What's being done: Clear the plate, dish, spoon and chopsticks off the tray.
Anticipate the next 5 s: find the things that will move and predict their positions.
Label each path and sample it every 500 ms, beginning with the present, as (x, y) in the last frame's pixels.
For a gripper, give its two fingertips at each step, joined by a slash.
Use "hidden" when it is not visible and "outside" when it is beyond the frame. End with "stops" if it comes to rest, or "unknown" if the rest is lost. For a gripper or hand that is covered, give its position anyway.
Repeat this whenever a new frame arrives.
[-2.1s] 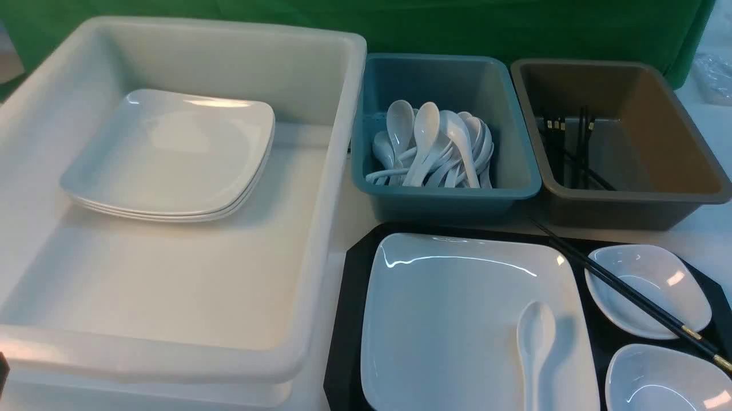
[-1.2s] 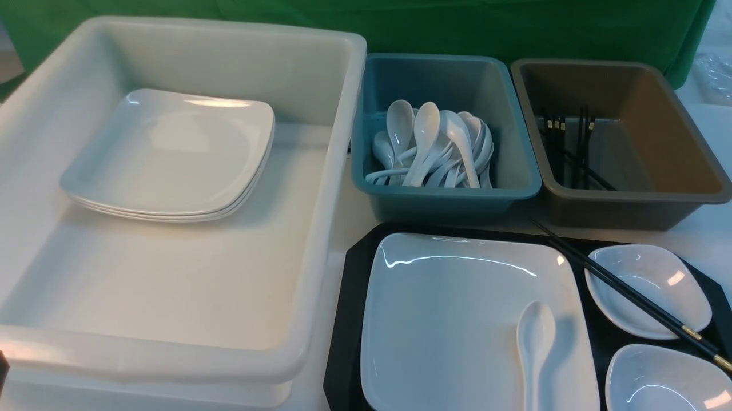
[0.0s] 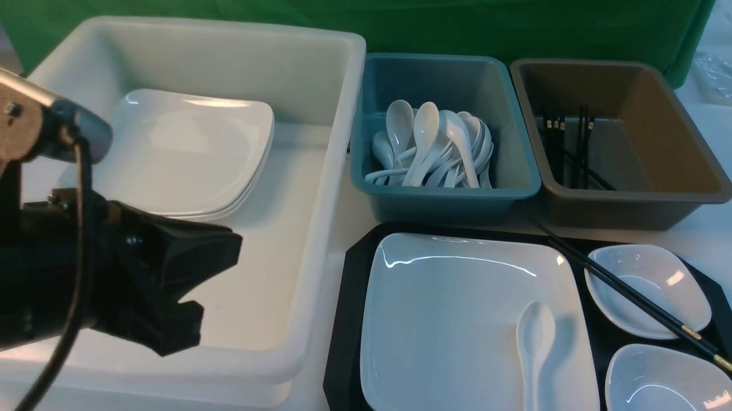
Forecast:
black chopsticks: (640, 300) (640, 300) (640, 300) (640, 300) (640, 300) (642, 295) (636, 259) (635, 84) (615, 97) (586, 135) (570, 155)
robot's left gripper: (233, 250)/(235, 252) (239, 240)/(241, 242) (227, 256)/(229, 258) (138, 301)/(140, 305) (134, 287)/(136, 290) (134, 286)/(136, 290) (125, 256)/(127, 259) (83, 166)/(86, 169) (90, 179)/(93, 182) (106, 231)/(108, 234) (105, 230)/(107, 234)
robot's right gripper: outside outside (679, 269)/(700, 262) (644, 283)/(680, 274) (629, 289)/(661, 279) (636, 298)/(648, 293) (639, 272)/(647, 265) (646, 43)/(656, 46) (635, 66)/(668, 76) (630, 273)/(658, 260) outside

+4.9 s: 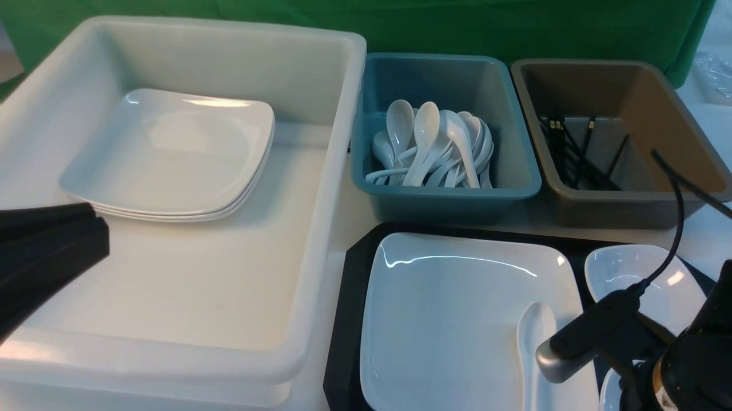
small white dish: (667, 404) hidden hidden (690, 345) (201, 154) (234, 234) (234, 284) (235, 300) stops
robot's left gripper: (105, 230)/(108, 233) (105, 230)/(107, 233) (105, 230)/(107, 233) (94, 223)/(96, 227) outside outside outside outside outside (67, 185)/(69, 189) (64, 165)/(66, 168)
robot's right gripper: outside outside outside (639, 338)/(647, 335) (228, 162)/(232, 153) (221, 244)/(224, 238) (225, 286)/(229, 273) (215, 280)/(231, 238) (284, 84)/(301, 64) (616, 323)/(646, 294) (610, 328)/(640, 306)

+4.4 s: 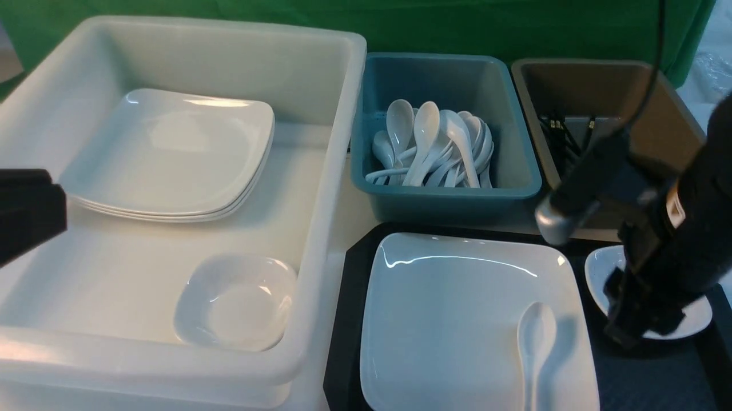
small white dish: (647, 291) (650, 295) (653, 298) (537, 242) (313, 181) (236, 248) (237, 289) (237, 295) stops
robot's left gripper: (62, 200)/(64, 204) (64, 167)/(67, 170) (64, 165)/(66, 168) (59, 168)/(62, 171) outside outside outside outside/(1, 258) (258, 276)/(260, 278) outside (531, 405)/outside
robot's right gripper: (598, 281)/(623, 254) (608, 326)/(638, 302) (608, 310)/(624, 298) (597, 243)/(603, 240) (258, 192)/(261, 185) (211, 264)/(213, 257) (207, 281)/(214, 253) (236, 185)/(259, 147) (694, 202)/(700, 199) outside outside

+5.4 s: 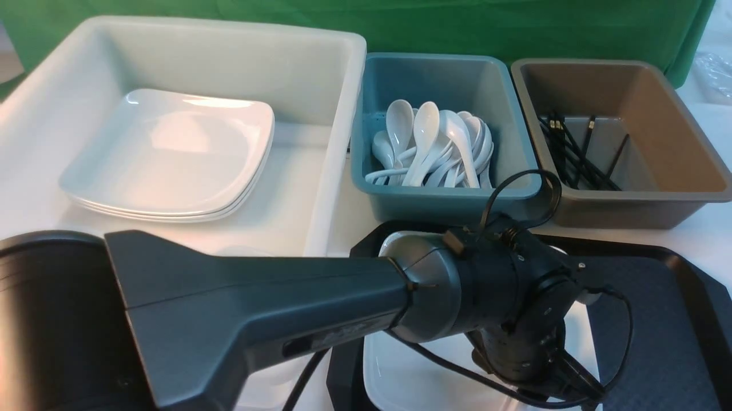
white spoon: (531, 362) (520, 231) (450, 163) (422, 137) stops
white square plate: (480, 328) (482, 325) (482, 325) (482, 325) (482, 325) (482, 325) (482, 325) (483, 331) (486, 343) (528, 253) (257, 166)
robot's left gripper: (521, 397)/outside (550, 255)/(562, 262) (443, 80)/(479, 89) (465, 226)/(465, 228) (387, 403)/outside (403, 374)/outside (405, 391)/outside (398, 391)/outside (436, 401)/(433, 406) (449, 338)/(448, 344) (194, 146)/(196, 150)

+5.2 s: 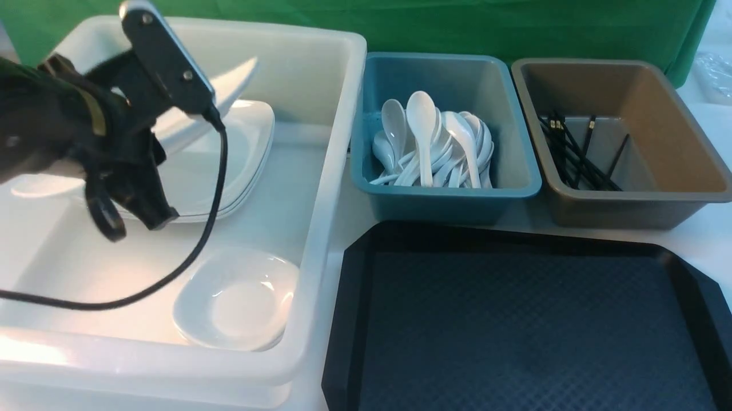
white square plate: (140, 132) (148, 138) (157, 143) (166, 148) stops
robot's left gripper: (164, 166)/(166, 169) (198, 161)/(200, 163) (213, 186)/(221, 198) (218, 180)/(238, 208) (232, 56)/(240, 61) (73, 197)/(74, 198) (58, 211)/(59, 211) (54, 210)/(55, 211) (53, 210)/(54, 210) (53, 209)/(54, 210) (38, 206)/(40, 207)

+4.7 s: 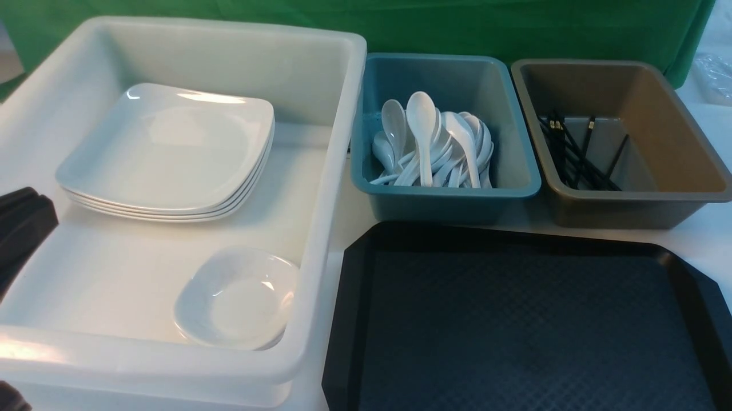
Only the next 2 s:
robot's left gripper: (52, 209)/(54, 210) outside outside stops

